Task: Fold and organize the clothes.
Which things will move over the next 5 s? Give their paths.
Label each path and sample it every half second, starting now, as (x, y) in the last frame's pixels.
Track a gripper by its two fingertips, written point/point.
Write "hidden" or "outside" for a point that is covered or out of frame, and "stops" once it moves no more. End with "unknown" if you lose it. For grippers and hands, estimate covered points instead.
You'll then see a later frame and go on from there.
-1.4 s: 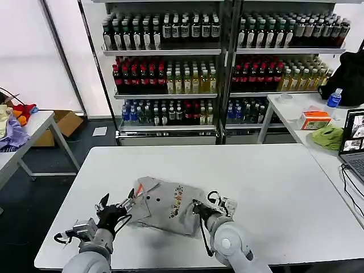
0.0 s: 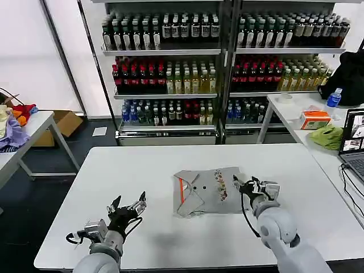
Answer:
robot's left gripper: (125, 195)/(145, 191) (127, 196)/(147, 192) (126, 196)/(146, 193) (125, 196)/(145, 193) (118, 198)/(139, 194) (118, 201)/(139, 197) (117, 202)/(137, 198) (100, 192)/(123, 188) (95, 186)/(118, 182) stops
robot's right gripper: (233, 173)/(252, 173) (223, 189)/(242, 191) (225, 199)/(242, 201) (228, 187)/(246, 190) (222, 168)/(240, 169) (218, 169)/(235, 171) (218, 172)/(234, 174) (240, 157)/(259, 158) (255, 169)/(276, 167) (261, 176)/(282, 173) (261, 180)/(282, 176)

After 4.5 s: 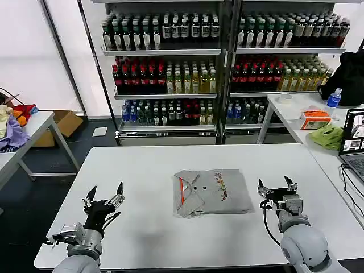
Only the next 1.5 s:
robot's right gripper: (261, 176)/(282, 173) (261, 180)/(282, 176) (259, 182)/(280, 178) (255, 184)/(276, 180)

